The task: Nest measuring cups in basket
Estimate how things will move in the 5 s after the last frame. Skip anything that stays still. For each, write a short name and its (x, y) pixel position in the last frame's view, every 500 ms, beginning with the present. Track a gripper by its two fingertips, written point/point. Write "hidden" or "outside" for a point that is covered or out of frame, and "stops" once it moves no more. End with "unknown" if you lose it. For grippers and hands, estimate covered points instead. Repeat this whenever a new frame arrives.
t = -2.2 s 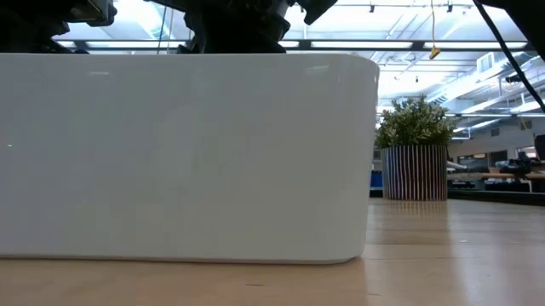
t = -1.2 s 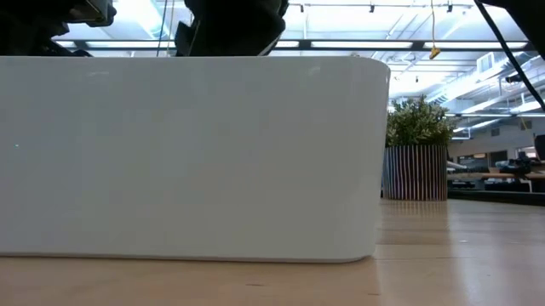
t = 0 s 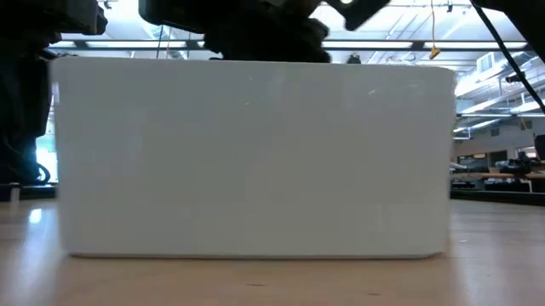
white rectangular basket: (254, 158) (303, 162) (324, 162) (343, 163) (342, 164) (323, 166) (325, 167) (325, 167) (323, 167) (319, 167) (314, 166)
orange measuring cup: hidden hidden hidden hidden hidden hidden (362, 106) (347, 103) (351, 112) hidden hidden
robot's right gripper: (233, 159)/(212, 172) (315, 142)/(283, 155) (334, 185)/(296, 190) (323, 222)/(299, 221) (305, 214)/(287, 212) (284, 192)/(270, 188) (267, 145)/(255, 142) (262, 148)/(255, 143) (257, 132)/(254, 125) (270, 165)/(267, 156) (264, 197)/(259, 178)

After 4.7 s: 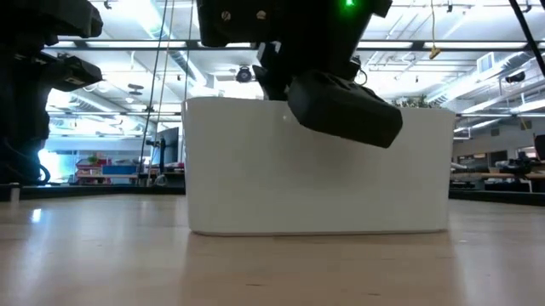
orange measuring cup: hidden hidden (346, 104) (340, 103) (331, 102) (322, 101) hidden hidden hidden hidden hidden
robot's left gripper: (28, 140)/(7, 138) (28, 140)/(7, 138) (28, 141)/(6, 139) (27, 141)/(5, 140) (31, 143)/(12, 142) (40, 147)/(26, 146) (32, 149)/(20, 148) stops
robot's right gripper: (270, 173)/(267, 164) (258, 196)/(251, 175) (250, 171)/(247, 164) (273, 119)/(270, 114) (281, 82)/(282, 78) (280, 110)/(282, 106) (292, 151)/(293, 147) (287, 174)/(289, 169) (279, 185)/(284, 176) (276, 187)/(281, 179) (276, 162)/(279, 156)

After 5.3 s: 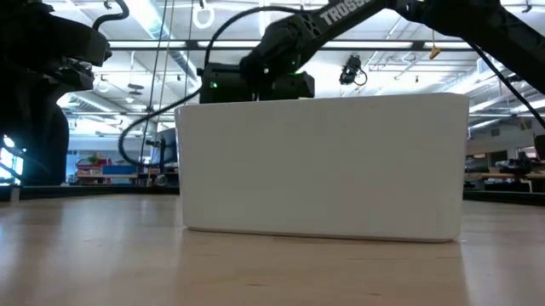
white rectangular basket: (324, 167) (324, 167) (324, 167) (324, 167) (324, 167) (324, 167) (324, 167) (324, 166) (336, 166) (344, 166) (344, 166)
robot's right gripper: (276, 169)/(278, 164) (276, 188)/(280, 172) (250, 171)/(256, 158) (276, 98)/(281, 105) (277, 39)/(270, 62) (268, 120)/(255, 134) (257, 146)/(243, 158) (281, 200)/(264, 204) (278, 217)/(268, 215) (279, 210)/(279, 210) (311, 131)/(310, 131)

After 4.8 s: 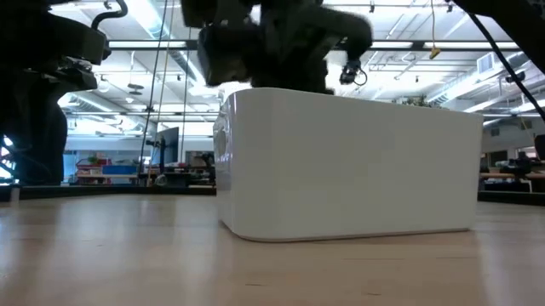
robot's left gripper: (37, 148)/(22, 148) (37, 148)/(22, 148) (46, 151)/(36, 151) (66, 154)/(61, 153) stops
robot's right gripper: (291, 171)/(291, 171) (306, 88)/(306, 88) (314, 103)/(314, 103) (286, 106)/(286, 106) (292, 143)/(292, 144) (299, 145)/(299, 146) (294, 145)/(294, 145) (294, 144)/(294, 145) (296, 142)/(296, 142) (300, 156)/(299, 159) (303, 150)/(301, 157)

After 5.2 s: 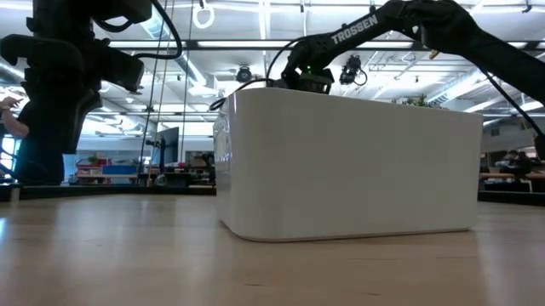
robot's right gripper: (301, 143)/(299, 149) (309, 130)/(307, 134) (308, 132)/(308, 133) (320, 177)/(320, 177) (304, 182)/(304, 182) (318, 177)/(318, 177) (318, 121)/(318, 121) (324, 94)/(323, 98) (328, 110)/(324, 116) (318, 114)/(317, 119) (317, 116)/(316, 120)

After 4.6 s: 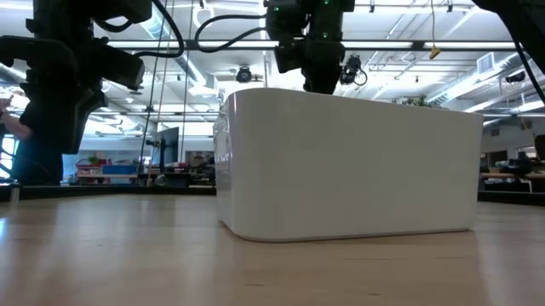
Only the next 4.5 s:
robot's right gripper: (318, 115)/(317, 119) (312, 115)/(312, 119) (307, 114)/(311, 119) (310, 146)/(319, 151) (311, 153)/(324, 154) (310, 153)/(325, 154) (328, 169)/(341, 168) (324, 175)/(336, 174) (325, 179)/(336, 178) (324, 180)/(340, 177)

